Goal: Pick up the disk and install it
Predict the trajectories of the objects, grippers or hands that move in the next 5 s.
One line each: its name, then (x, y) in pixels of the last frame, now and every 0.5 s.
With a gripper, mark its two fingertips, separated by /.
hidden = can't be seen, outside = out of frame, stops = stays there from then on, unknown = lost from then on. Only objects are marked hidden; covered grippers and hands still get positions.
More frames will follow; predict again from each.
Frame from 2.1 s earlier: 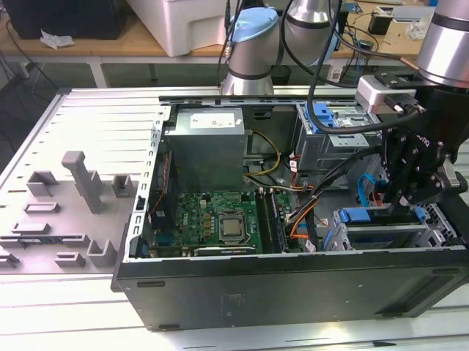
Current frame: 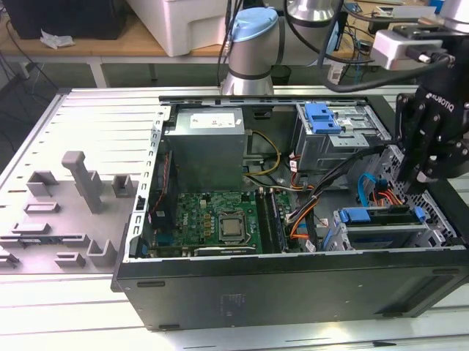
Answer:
gripper: (407, 177)/(416, 187) (408, 176)/(417, 186) (408, 175)/(417, 186) (408, 175)/(417, 186) (408, 175)/(417, 185) (406, 172)/(415, 183) (399, 163)/(407, 172) (393, 162)/(401, 172) (388, 165)/(396, 174) (384, 167)/(392, 176) (383, 168)/(390, 177)

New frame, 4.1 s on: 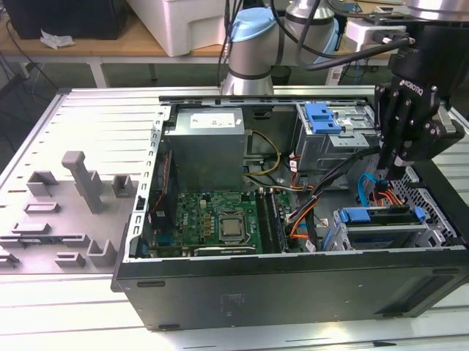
gripper: (387, 166)/(394, 175) (384, 167)/(391, 176) (383, 168)/(389, 177) (382, 169)/(388, 178) (381, 171)/(387, 179) (380, 172)/(387, 181) (380, 173)/(387, 182) (379, 175)/(386, 183) stops

